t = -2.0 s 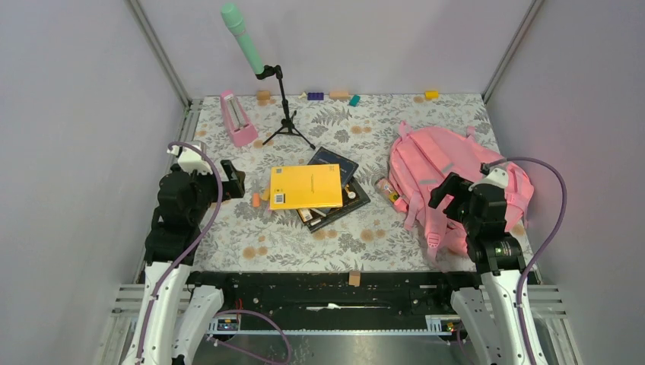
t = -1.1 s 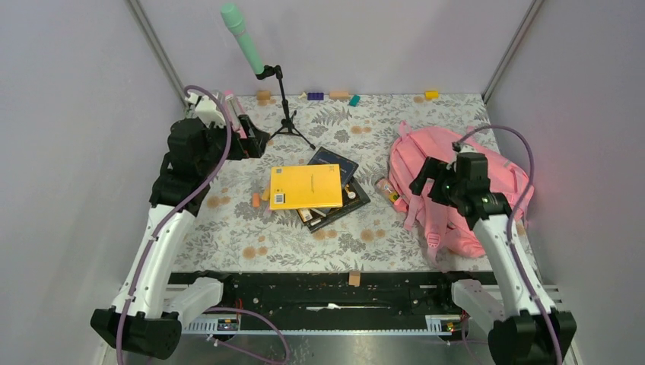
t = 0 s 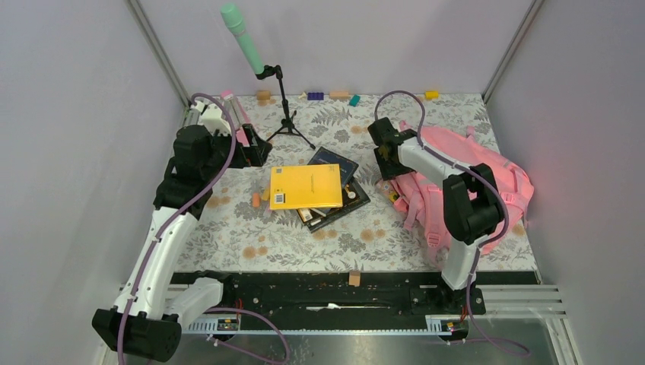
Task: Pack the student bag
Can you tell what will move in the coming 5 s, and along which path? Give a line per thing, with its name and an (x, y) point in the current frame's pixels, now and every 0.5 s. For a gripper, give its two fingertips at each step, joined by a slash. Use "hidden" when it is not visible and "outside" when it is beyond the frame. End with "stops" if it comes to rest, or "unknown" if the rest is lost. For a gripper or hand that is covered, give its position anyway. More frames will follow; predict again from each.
pink backpack: (457, 188) (457, 187) (459, 186) (461, 184) (460, 190) (460, 193) (460, 193) (460, 193) (445, 182) (417, 163) (391, 180)
robot's left gripper: (242, 144)/(270, 144) (243, 144)/(271, 145) (243, 144)/(271, 145) (248, 143)/(276, 145) (252, 144)/(278, 146) (250, 146)/(277, 148) (250, 145)/(277, 148) (250, 145)/(277, 148) (250, 144)/(277, 147) (257, 141)/(282, 150) (277, 150)/(297, 173)
robot's right gripper: (395, 177)/(415, 171) (402, 174)/(406, 172) (416, 160)/(416, 160) (427, 158)/(427, 158) (406, 177)/(406, 177) (385, 194)/(410, 186) (393, 198)/(416, 188) (410, 189)/(410, 189) (416, 177)/(416, 177) (419, 154)/(419, 154) (397, 180)/(397, 180)

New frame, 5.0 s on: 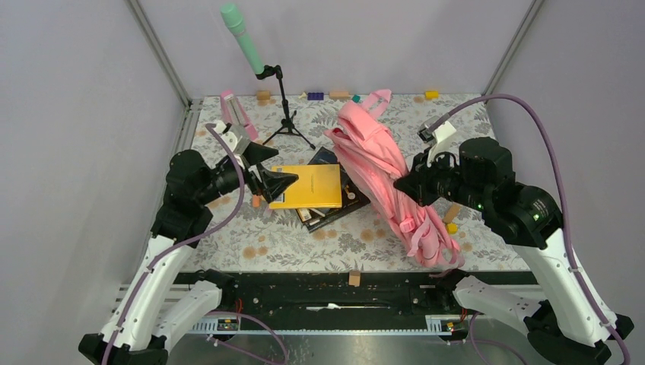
pink backpack: (389, 181) (387, 195) (384, 201) (381, 203) (378, 205) (376, 204) (375, 203) (373, 200) (371, 194) (367, 185) (359, 173)
robot's left gripper: (278, 150)/(298, 174) (300, 141)/(317, 178) (337, 152)/(345, 188) (340, 167)/(340, 168) (325, 180)/(326, 181) (316, 178)/(317, 179) (314, 177)/(315, 178) (313, 176)/(313, 177) (311, 177)/(311, 177) (307, 175)/(308, 175) (303, 172)/(304, 172)
robot's right gripper: (396, 181)/(396, 181) (389, 194)/(389, 194) (382, 201)/(382, 201) (380, 203)/(380, 203) (379, 202)/(400, 185) (380, 220)/(394, 213) (364, 233)/(371, 228) (366, 228)/(375, 224) (366, 230)/(372, 227) (369, 220)/(372, 219) (390, 212)/(393, 212)

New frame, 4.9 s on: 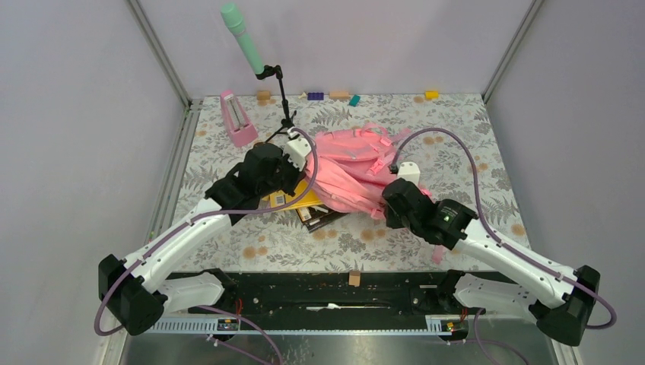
pink backpack: (360, 173) (357, 170) (355, 170) (355, 170) (356, 170) (360, 166) (370, 150) (379, 136) (385, 133) (391, 131) (381, 133)
robot's left gripper: (304, 172)/(304, 173) (302, 169)/(302, 170) (300, 168)/(300, 168) (299, 167)/(299, 168) (300, 168)/(300, 168) (306, 169)/(306, 170) (328, 132)/(328, 132) (342, 110)/(343, 110) (351, 113)/(352, 114) (361, 126)/(362, 127) (370, 145)/(370, 145)
robot's right gripper: (387, 212)/(390, 212) (396, 212)/(402, 211) (399, 210)/(413, 208) (397, 211)/(415, 209) (394, 215)/(421, 212) (388, 214)/(416, 208) (384, 209)/(409, 206) (379, 180)/(406, 187) (394, 168)/(413, 177) (426, 150)/(426, 150) (419, 124)/(419, 124)

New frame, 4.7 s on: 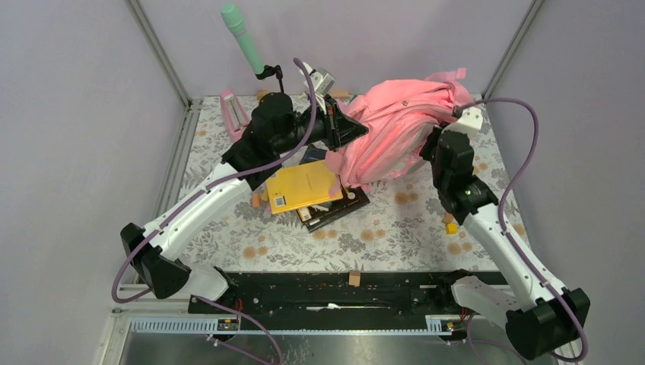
pink backpack: (393, 129) (370, 137) (354, 145) (349, 153) (372, 161) (423, 174) (433, 182) stops
robot's left gripper: (368, 128)/(368, 128) (350, 150)/(351, 150) (311, 152)/(312, 152) (309, 175)/(310, 175) (344, 188)/(344, 188) (380, 197)/(381, 197) (363, 182)/(381, 197) (287, 159)/(313, 169) (261, 159)/(288, 163) stops
robot's right gripper: (430, 134)/(430, 134) (402, 123)/(402, 123) (375, 151)/(397, 148) (358, 190)/(381, 182) (378, 192)/(403, 186) (389, 206)/(414, 202) (389, 209)/(414, 205) (380, 218)/(403, 213) (382, 226)/(399, 223) (392, 222)/(396, 221) (400, 214)/(400, 214)

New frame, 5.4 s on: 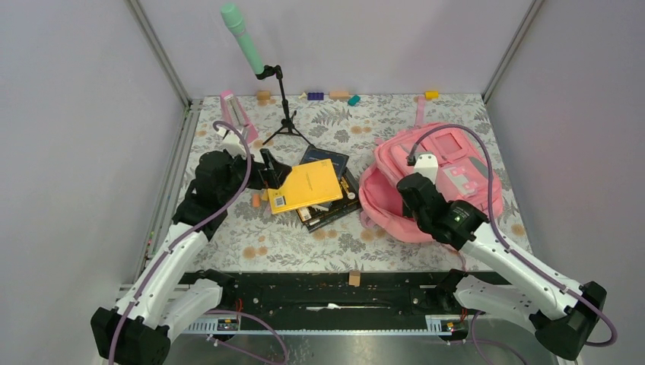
pink backpack: (431, 182) (429, 181) (425, 180) (421, 180) stops
yellow book: (303, 186) (303, 186) (303, 186) (303, 186) (304, 184) (305, 181) (297, 180) (294, 177) (303, 175) (326, 177) (353, 178)
robot's left gripper: (265, 165)/(290, 167) (263, 198)/(282, 189) (263, 209)/(278, 197) (274, 213)/(285, 202) (281, 212)/(290, 203) (287, 201)/(288, 200) (280, 200)/(281, 200) (277, 202)/(278, 201) (278, 193)/(279, 192) (310, 203)/(312, 203) (332, 198)/(334, 198)
robot's right gripper: (409, 197)/(409, 197) (414, 183)/(414, 183) (411, 178)/(411, 178) stops

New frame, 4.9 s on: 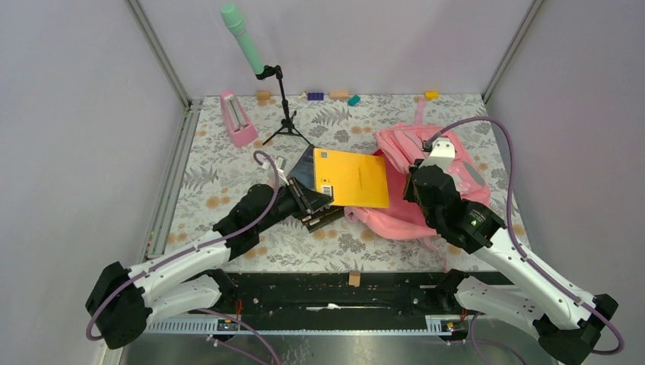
yellow book: (351, 178) (369, 178) (388, 177) (399, 177) (398, 180) (396, 181) (401, 181) (399, 182) (395, 174) (409, 174) (413, 180)
robot's left gripper: (331, 198)/(332, 197) (350, 196)/(351, 195) (377, 189)/(378, 188) (383, 191)/(384, 190) (376, 191)/(390, 182) (364, 186)/(386, 181) (378, 186)/(380, 186) (363, 193)/(364, 192) (365, 184)/(366, 183) (381, 182)/(382, 181) (380, 189)/(396, 182)

